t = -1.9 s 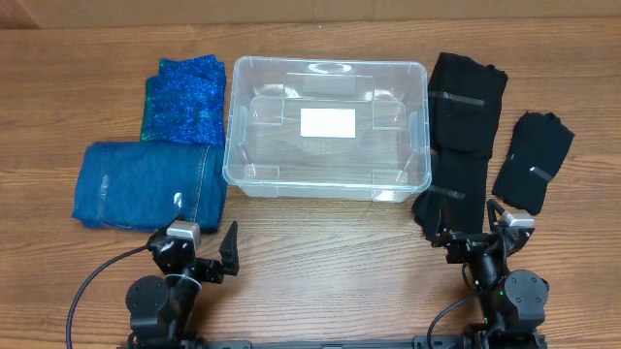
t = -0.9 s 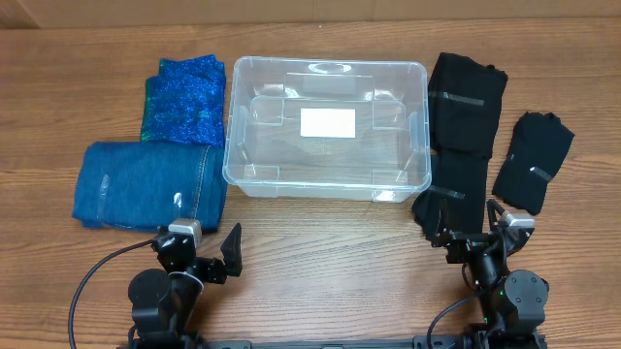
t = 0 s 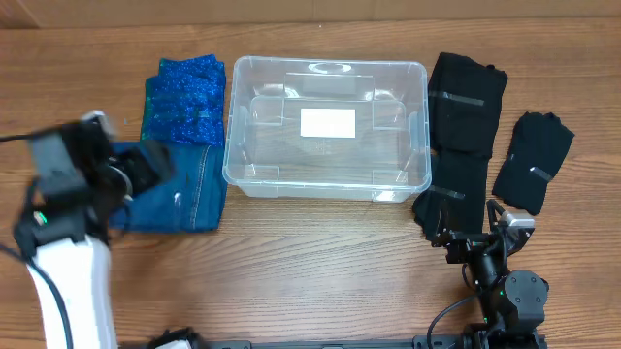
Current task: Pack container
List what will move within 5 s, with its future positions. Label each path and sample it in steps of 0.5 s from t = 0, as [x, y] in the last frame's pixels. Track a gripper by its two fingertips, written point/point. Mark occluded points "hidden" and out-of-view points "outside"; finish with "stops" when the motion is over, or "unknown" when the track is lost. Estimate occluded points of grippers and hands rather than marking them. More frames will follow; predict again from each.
folded blue jeans: [150, 186] [150, 186] [156, 183] [171, 173] [129, 127] [115, 94] [214, 109] [314, 125] [364, 138] [343, 145] [343, 145]
blue sequined garment: [184, 101] [184, 101] [187, 100] [205, 94] [205, 103] [206, 111] stops
clear plastic bin: [327, 128] [327, 128] [327, 128] [327, 128] [334, 128] [340, 128] stops
robot's left gripper: [121, 176]/[167, 149] [78, 230]/[90, 186] [85, 218]/[102, 180] [117, 174]/[119, 173] [112, 171]/[113, 169] [90, 47]/[93, 45] [323, 25]/[327, 22] [342, 77]/[346, 74] [296, 127]/[334, 110] [126, 93]/[174, 65] [162, 131]/[192, 108]

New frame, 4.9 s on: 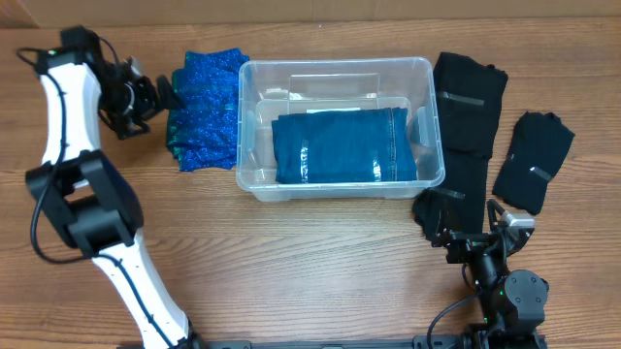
blue sequined garment: [206, 111] [208, 110] [196, 115] [218, 103] [301, 92] [318, 130] [310, 139] [304, 140] [304, 143] [299, 140] [298, 138]
robot's left gripper: [153, 128]/[186, 104] [182, 122]/[200, 110] [195, 138]/[196, 137] [187, 83]/[188, 83] [315, 71]/[317, 71] [314, 115]/[316, 115] [259, 147]/[290, 143] [271, 125]/[273, 124] [298, 164]/[298, 164] [288, 162]/[296, 163] [255, 117]/[268, 117]

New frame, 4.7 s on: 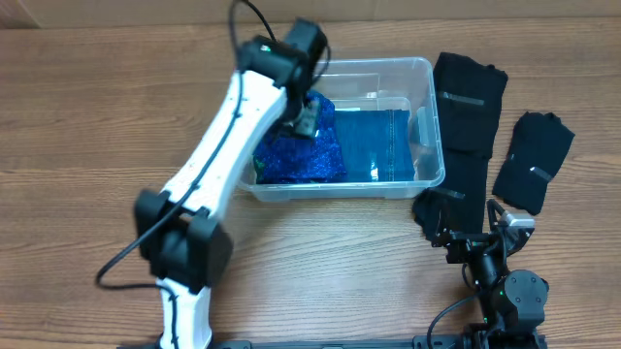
medium folded black garment: [453, 201] [453, 201] [453, 201] [453, 201] [453, 201] [453, 201] [453, 201] [453, 201] [450, 203] [474, 176] [393, 124]
robot's left gripper: [277, 124]/[300, 127] [266, 138]/[274, 138] [260, 131]/[278, 131] [248, 106]/[281, 107] [135, 129]/[213, 120] stops
robot's right gripper: [444, 202]/[492, 202] [444, 202]/[492, 202] [444, 202]/[492, 202] [443, 202]/[492, 202] [426, 206]/[466, 198] [444, 194]/[488, 196] [484, 139]/[525, 166] [461, 178]/[495, 200] [455, 192]/[471, 203] [485, 165]/[487, 166] [389, 102]/[390, 102]

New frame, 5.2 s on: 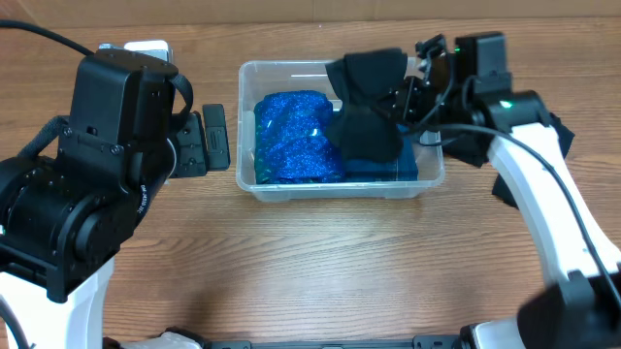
medium folded black garment: [367, 107] [370, 130] [373, 135] stops
small folded black garment: [534, 162] [534, 162] [534, 162] [534, 162] [531, 160] [527, 158] [486, 125] [364, 120] [359, 131] [357, 141] [354, 140]
robot's right gripper: [375, 103]/[377, 103] [397, 123]/[425, 133] [557, 109]/[589, 148] [549, 151]/[574, 188] [528, 156]/[544, 178] [525, 166]/[527, 170] [492, 107]/[497, 110] [362, 111]/[367, 110] [336, 129]/[353, 127] [386, 132]/[388, 132] [352, 164]/[352, 164]

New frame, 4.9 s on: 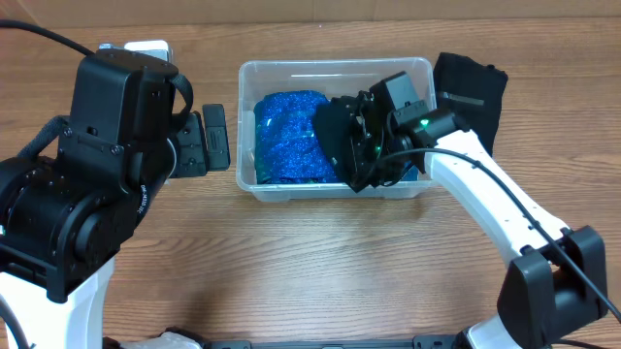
large folded black garment: [468, 108] [468, 108] [468, 108] [468, 108] [468, 109] [468, 112] [413, 113] [355, 114] [352, 124] [354, 130] [352, 130]
robot's right gripper: [350, 163]/[350, 163] [343, 146]/[356, 145] [411, 61]/[455, 69] [494, 80]/[523, 107] [477, 99]/[503, 124] [476, 123]/[478, 125] [483, 78]/[486, 79] [348, 100]/[351, 100] [374, 132]/[399, 136] [354, 98]/[379, 99] [346, 125]/[352, 126]

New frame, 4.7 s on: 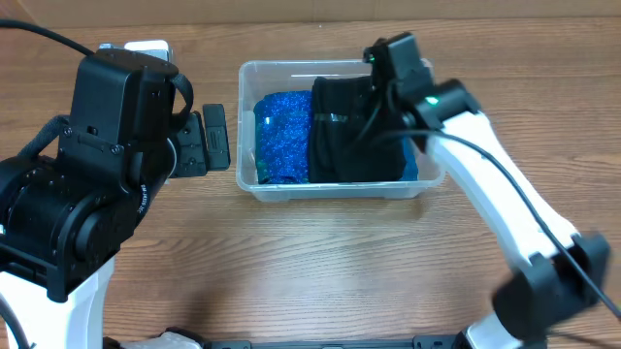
robot's left gripper: [138, 127]/[215, 120] [138, 127]/[215, 120] [138, 127]/[215, 120] [138, 127]/[215, 120] [138, 127]/[215, 120] [137, 127]/[215, 120] [137, 127]/[215, 120] [137, 127]/[215, 120] [137, 127]/[215, 120] [137, 127]/[215, 120] [108, 63]/[188, 61]
robot's right gripper: [353, 109]/[361, 109] [338, 124]/[356, 125] [361, 118]/[416, 115] [389, 112]/[449, 108] [437, 81]/[511, 66] [456, 163]/[519, 151] [443, 203]/[497, 194] [438, 203]/[489, 197] stops

